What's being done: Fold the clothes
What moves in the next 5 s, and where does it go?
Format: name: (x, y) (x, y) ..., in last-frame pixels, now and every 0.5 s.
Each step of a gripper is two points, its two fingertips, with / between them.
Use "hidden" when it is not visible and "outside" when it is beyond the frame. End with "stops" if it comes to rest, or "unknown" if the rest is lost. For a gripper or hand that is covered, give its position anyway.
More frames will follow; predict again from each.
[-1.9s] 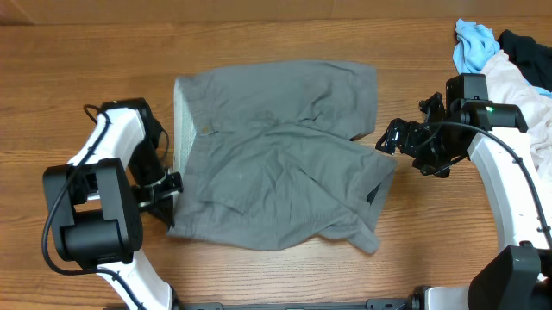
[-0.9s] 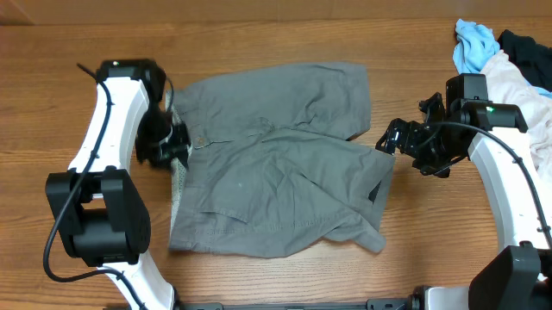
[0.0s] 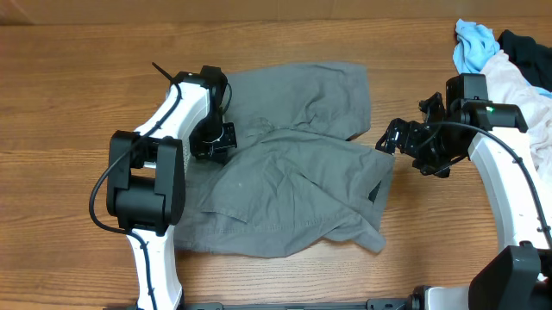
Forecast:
grey shorts: (275, 161) (280, 146) (285, 129) (286, 121) (286, 121) (286, 121) (286, 121) (286, 121) (291, 119) (304, 114) (316, 109)
robot's left gripper: (222, 161)/(222, 161) (232, 117)/(232, 117) (249, 83)/(253, 82) (251, 67)/(257, 65) (184, 77)/(228, 74) (174, 80)/(219, 78) stops
robot's right gripper: (377, 147)/(412, 164) (377, 147)/(412, 164) (377, 147)/(412, 164) (377, 147)/(413, 164) (378, 129)/(413, 144) (395, 131)/(396, 131) (393, 83)/(393, 83) (378, 97)/(378, 97) (372, 114)/(372, 114) (394, 90)/(394, 90) (406, 77)/(414, 79)

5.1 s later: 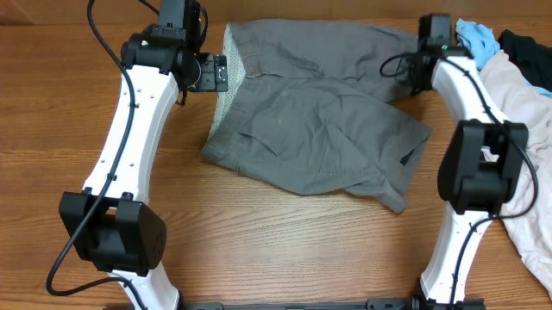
robot's left gripper: (173, 80)/(218, 78) (173, 80)/(218, 78) (174, 77)/(218, 75) (180, 87)/(222, 84) (199, 121)/(227, 117) (220, 142)/(237, 132) (228, 137)/(243, 128) (228, 145)/(245, 140) (234, 142)/(236, 141) (233, 136)/(233, 136) (223, 178)/(223, 178)
robot's right gripper: (409, 74)/(420, 77) (432, 87)/(458, 98) (432, 92)/(474, 111) stops

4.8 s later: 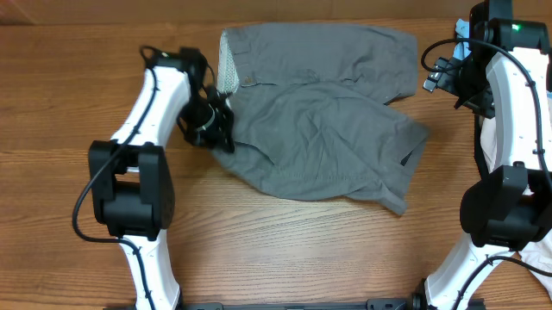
grey shorts: (318, 113) (313, 120) (308, 127) stops
robot's left gripper: (231, 151)/(233, 151) (205, 184)/(218, 183) (184, 190)/(203, 190) (167, 185)/(202, 184) (204, 161)/(228, 159) (206, 200)/(229, 198) (207, 200)/(230, 199) (205, 152)/(240, 151) (202, 131)/(245, 130) stops
robot's right gripper: (432, 92)/(474, 111) (432, 92)/(474, 111) (432, 92)/(474, 111) (432, 92)/(474, 111) (432, 92)/(474, 111) (432, 92)/(474, 111) (423, 97)/(458, 114) (433, 114)/(459, 131) (413, 136)/(430, 150) (403, 140)/(414, 149) (404, 144)/(405, 144)

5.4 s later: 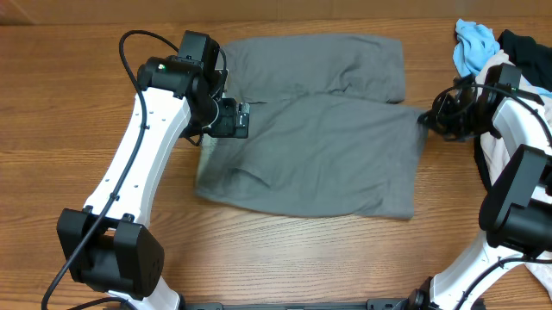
robot's left gripper: (202, 131)/(245, 130) (202, 131)/(245, 130) (202, 131)/(245, 130) (202, 131)/(245, 130) (202, 131)/(245, 130) (202, 131)/(245, 130) (202, 131)/(245, 130) (202, 131)/(245, 130) (202, 131)/(245, 130) (202, 131)/(245, 130) (207, 108)/(250, 107)
robot's right gripper: (420, 120)/(420, 120) (418, 110)/(439, 124) (422, 135)/(422, 136) (413, 175)/(414, 175) (419, 203)/(419, 203) (418, 176)/(418, 176) (378, 180)/(378, 180) (381, 187)/(381, 187) (391, 209)/(391, 209) (398, 190)/(400, 191) (420, 155)/(456, 181)

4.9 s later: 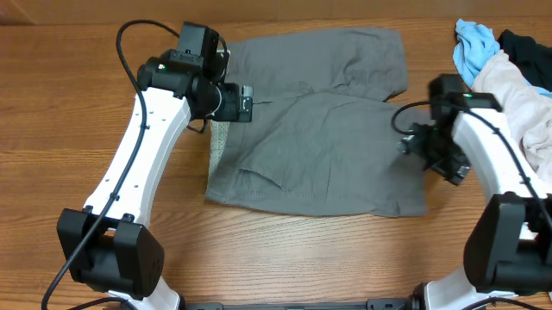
grey shorts: (316, 125) (316, 125) (316, 125) (316, 125) (316, 125) (316, 125) (310, 129) (300, 136) (292, 138) stops
robot's left gripper: (207, 109)/(249, 109) (223, 82)/(237, 82) (219, 102)/(246, 95) (228, 101)/(249, 92) (236, 103)/(253, 96) (244, 104)/(244, 103) (239, 102)/(239, 102) (209, 119)/(210, 119) (196, 133)/(204, 132) (182, 120)/(209, 114) (197, 92)/(197, 92)
robot's right gripper: (411, 155)/(448, 179) (428, 146)/(462, 173) (429, 136)/(462, 164) stops

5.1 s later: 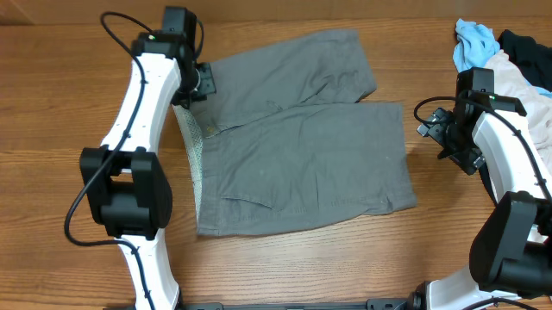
grey shorts: (292, 138) (292, 138) (293, 137) (294, 135) (294, 135) (294, 135) (294, 135) (294, 135) (294, 135) (299, 134) (304, 133)
robot's left gripper: (200, 97)/(201, 97) (213, 106)/(213, 106) (220, 98)/(220, 98) (230, 90)/(230, 90) (241, 77)/(241, 77) (217, 36)/(225, 35) (189, 45)/(235, 35) stops
robot's right gripper: (429, 136)/(462, 164) (429, 136)/(462, 164) (429, 136)/(462, 164) (427, 129)/(460, 157) (422, 123)/(455, 149) (408, 84)/(408, 84) (364, 68)/(364, 68) (370, 92)/(370, 92) (365, 77)/(365, 77) (365, 95)/(365, 95) (390, 97)/(390, 97)

